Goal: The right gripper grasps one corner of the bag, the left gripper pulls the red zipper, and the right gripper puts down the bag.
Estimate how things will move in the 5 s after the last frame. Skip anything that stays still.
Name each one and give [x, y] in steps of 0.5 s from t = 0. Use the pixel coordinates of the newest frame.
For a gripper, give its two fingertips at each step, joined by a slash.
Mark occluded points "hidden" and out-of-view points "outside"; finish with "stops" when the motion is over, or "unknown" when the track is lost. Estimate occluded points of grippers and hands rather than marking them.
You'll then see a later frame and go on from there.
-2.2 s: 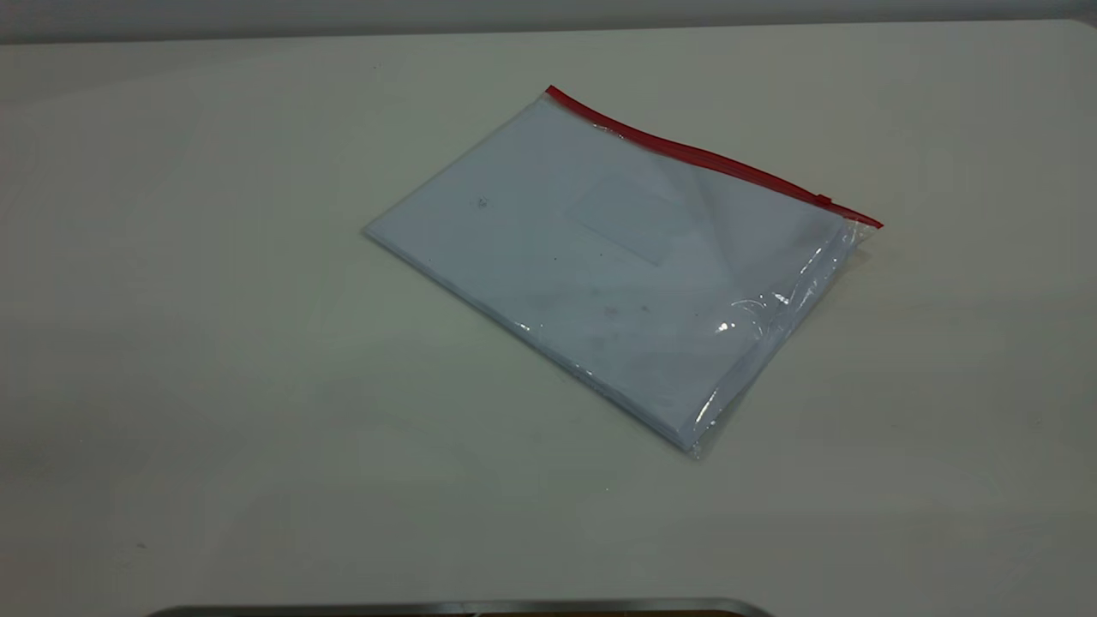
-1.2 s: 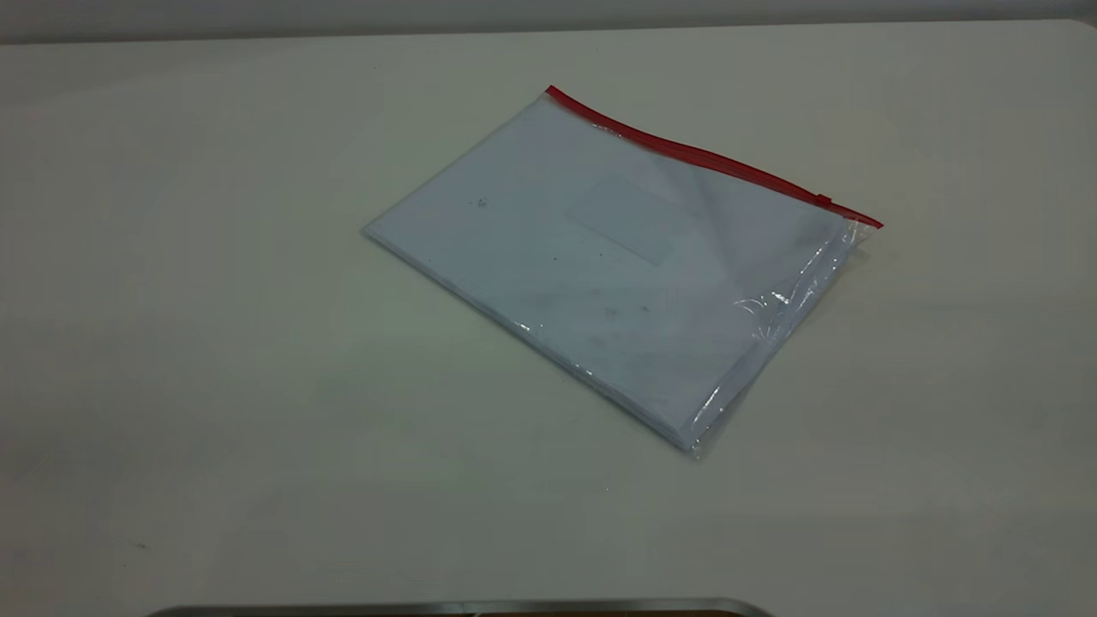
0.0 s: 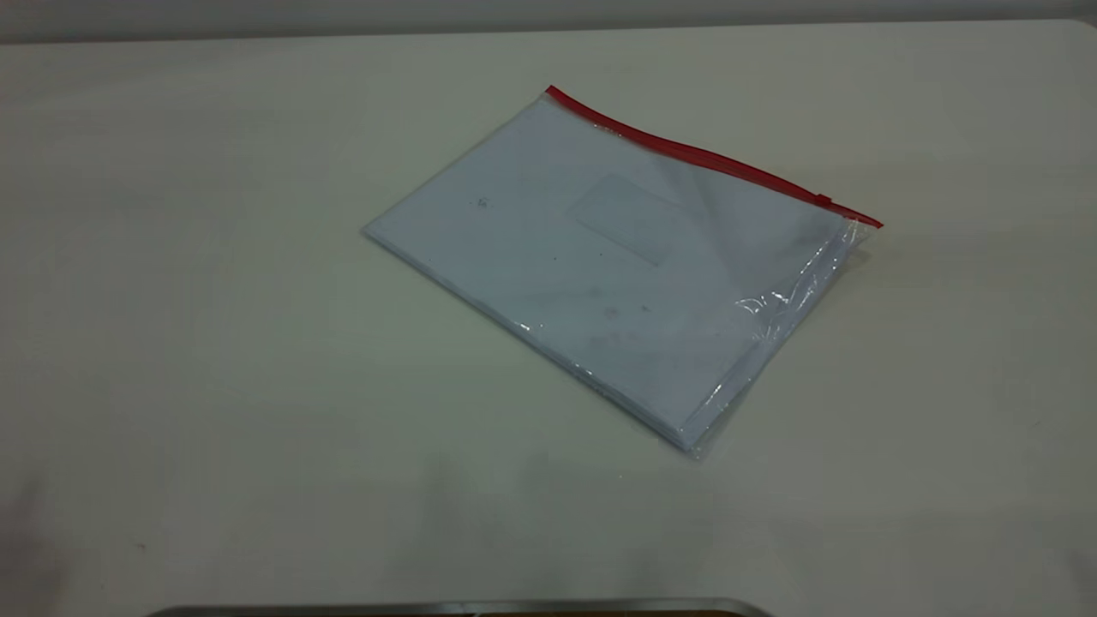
clear plastic bag with red zipper: [624, 262] [624, 262] [624, 262] [624, 262] [624, 262] [622, 261] [622, 259] [614, 254] [593, 249] [562, 276] [492, 292]
robot's left gripper: outside outside outside outside outside outside outside outside outside [417, 35]/[442, 74] [464, 6]/[479, 56]
robot's right gripper: outside outside [872, 125]/[932, 154] [801, 188]/[843, 220] [830, 241]/[868, 265] [822, 233]/[859, 252] [805, 235]/[842, 251] [790, 225]/[804, 230] [756, 184]/[757, 184] [711, 188]/[711, 187] [621, 154]/[622, 152]

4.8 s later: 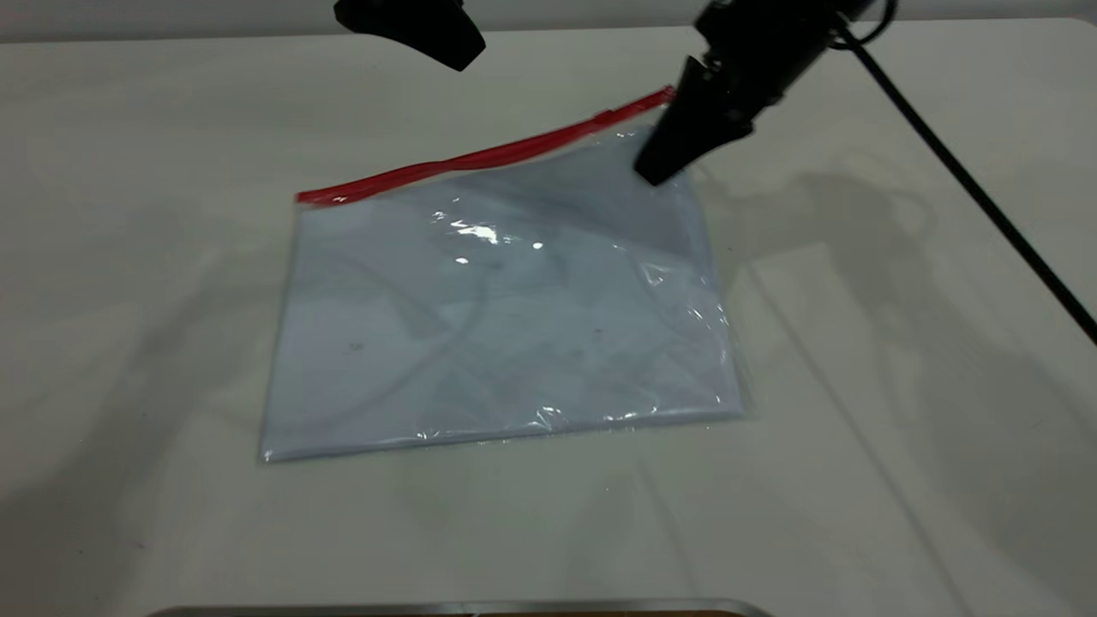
clear plastic bag with red zipper: [506, 298] [464, 279] [452, 281] [451, 281] [451, 281] [448, 285] [446, 288] [446, 289] [466, 285] [528, 271] [591, 257]
robot's left gripper: [453, 9]/[474, 53] [500, 15]/[511, 70] [522, 5]/[546, 52] [526, 28]/[547, 57] [533, 31]/[551, 54] [524, 41]/[560, 55] [527, 72]/[562, 85] [536, 78]/[557, 85] [549, 92]/[553, 94] [553, 88]/[556, 90] [517, 113]/[520, 116]
robot's right gripper: [640, 169]/[641, 167] [597, 133]/[597, 131] [583, 135]/[583, 133] [583, 134]/[583, 132] [583, 135]/[583, 133] [581, 138]/[580, 136] [578, 138]/[578, 136] [578, 138]/[577, 136] [579, 141]/[579, 139] [624, 105]/[624, 103] [707, 75]/[707, 74]

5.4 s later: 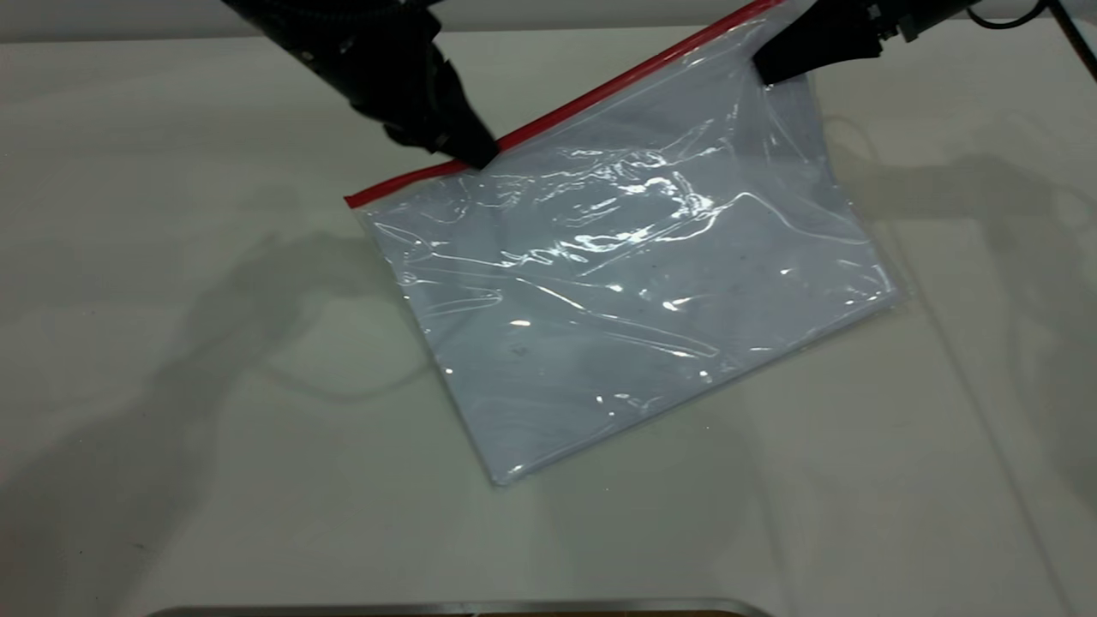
clear plastic bag with red zipper: [636, 247] [657, 257] [679, 267] [675, 288] [672, 308] stops
robot's left gripper: [480, 156]/[482, 160] [390, 229]/[392, 233] [365, 234]/[375, 247] [335, 212]/[382, 237] outside outside outside outside outside outside outside
robot's right gripper: [763, 65]/[763, 65] [773, 76]/[774, 75] [778, 75]/[783, 73] [786, 17]/[810, 15] outside outside outside outside outside outside outside

